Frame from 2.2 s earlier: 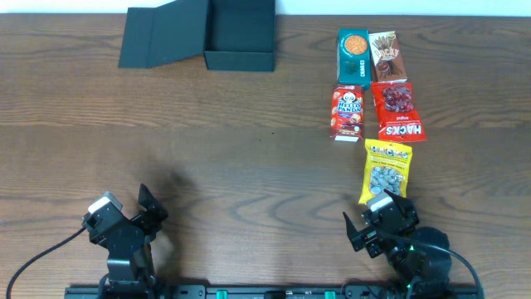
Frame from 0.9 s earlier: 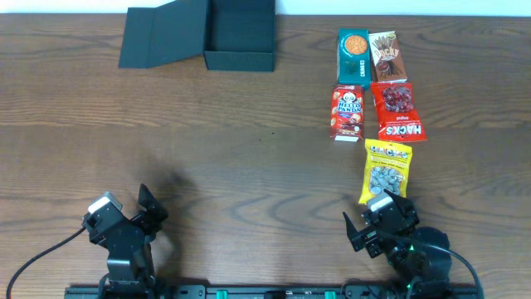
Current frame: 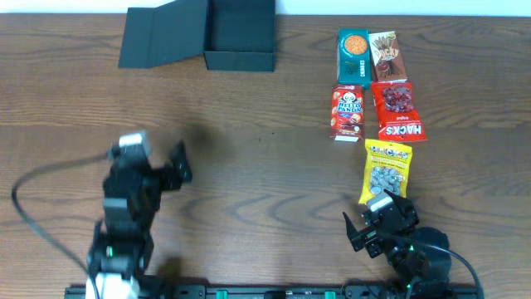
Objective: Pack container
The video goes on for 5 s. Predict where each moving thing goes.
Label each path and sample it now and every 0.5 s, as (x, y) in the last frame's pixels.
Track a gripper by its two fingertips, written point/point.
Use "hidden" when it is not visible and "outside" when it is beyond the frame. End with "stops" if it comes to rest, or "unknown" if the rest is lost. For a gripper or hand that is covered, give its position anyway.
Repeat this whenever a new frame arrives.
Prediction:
dark green box with hinged lid: (203, 33) (203, 33) (203, 33) (203, 33) (203, 33) (203, 34) (216, 43) (239, 63) (258, 85) (266, 95) (268, 99)
robot's left gripper: (142, 147)/(181, 140) (185, 58)/(223, 54) (232, 42)/(264, 37) (233, 68)/(265, 54) (216, 63)/(235, 37) (220, 66)/(228, 50) (220, 77)/(221, 76) (206, 89)/(206, 88) (225, 99)/(226, 99) (226, 117)/(227, 117) (226, 116)/(227, 116)

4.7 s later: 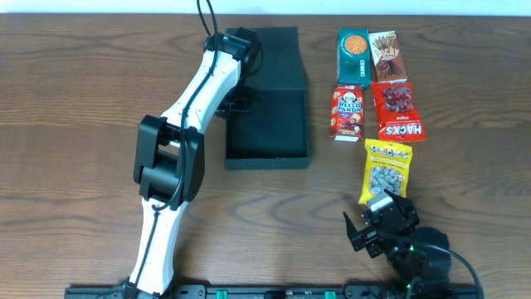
robot's left gripper: (226, 117)/(227, 117) (222, 117)/(231, 119) (230, 116)/(235, 116) (223, 110)/(240, 107) (187, 65)/(210, 60) (165, 71)/(188, 66) (167, 73)/(189, 68) (171, 68)/(195, 63) stops
robot's right gripper: (346, 213)/(384, 192) (346, 213)/(384, 192) (346, 213)/(384, 192) (346, 213)/(384, 192) (346, 213)/(384, 192) (346, 213)/(384, 192) (326, 209)/(360, 174) (334, 189)/(372, 155) (334, 76)/(373, 57) (333, 31)/(366, 23) (330, 59)/(361, 55)

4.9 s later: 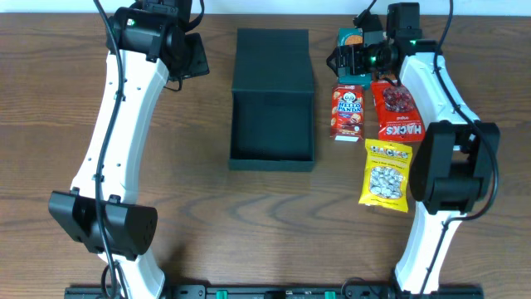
teal Chunkies cookie box: (353, 57) (353, 57) (353, 57) (353, 57) (354, 55) (352, 41) (318, 50) (271, 93) (264, 118) (265, 125) (265, 129)
robot's left gripper: (171, 70)/(196, 64) (171, 70)/(196, 64) (171, 70)/(196, 64) (171, 69)/(196, 64) (161, 68)/(187, 62) (137, 68)/(162, 60) (110, 72)/(135, 61) stops
robot's right gripper: (329, 61)/(360, 57) (341, 55)/(375, 53) (336, 61)/(370, 62) (340, 65)/(368, 66) (343, 64)/(366, 65) (345, 43)/(368, 45) (303, 47)/(327, 47) (255, 105)/(279, 102) (252, 126)/(276, 124) (243, 129)/(283, 129) (270, 130)/(270, 130)

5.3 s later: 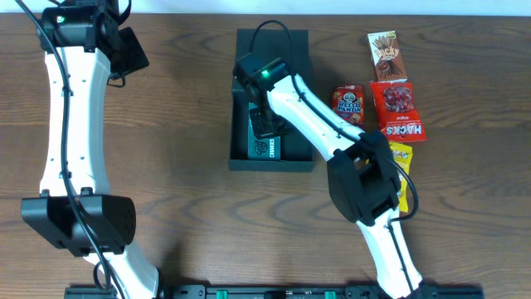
teal Chunkies cookie box: (265, 131) (267, 131) (268, 131) (273, 131) (289, 131) (296, 131) stops
robot's right gripper: (278, 134)/(278, 134) (275, 126)/(275, 126) (241, 123)/(241, 123) (260, 132)/(260, 132) (277, 131)/(277, 131) (268, 100)/(268, 100) (391, 9)/(409, 7) (369, 31)/(409, 23) (375, 48)/(411, 40) (373, 56)/(406, 50) (372, 60)/(401, 55)

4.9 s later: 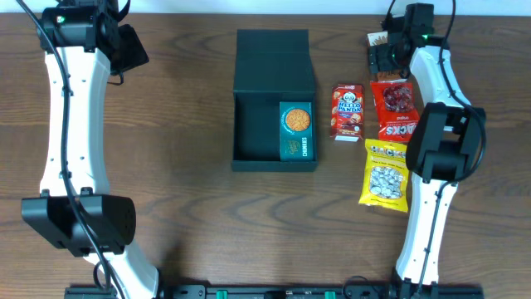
brown Pocky box: (387, 56) (384, 49) (352, 46) (293, 84) (277, 106) (259, 121) (259, 128) (256, 135) stops
robot's right gripper: (371, 60)/(402, 55) (370, 51)/(394, 49) (330, 39)/(353, 36) (277, 91)/(297, 88) (256, 113)/(275, 110) (249, 129)/(267, 124) (236, 128)/(273, 122) (263, 126)/(263, 126) (262, 140)/(262, 140) (275, 98)/(275, 98) (373, 76)/(373, 76)

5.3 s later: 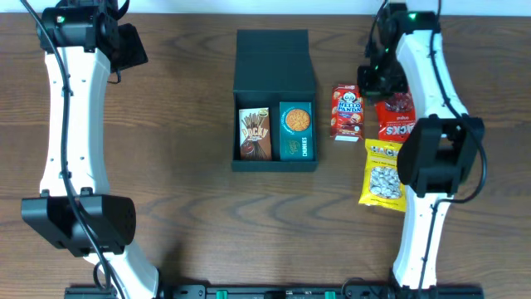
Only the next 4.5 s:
red Hello Panda box: (347, 113) (347, 113) (347, 114) (347, 115) (345, 113) (339, 108) (323, 106) (303, 120) (295, 131) (295, 131)
robot's right gripper: (368, 104)/(368, 104) (336, 105)/(372, 106) (327, 110)/(363, 106) (329, 116)/(365, 113) (334, 118)/(358, 116) (340, 116)/(360, 114) (309, 110)/(328, 108) (284, 126)/(304, 123) (282, 134)/(310, 132) (303, 84)/(343, 79)

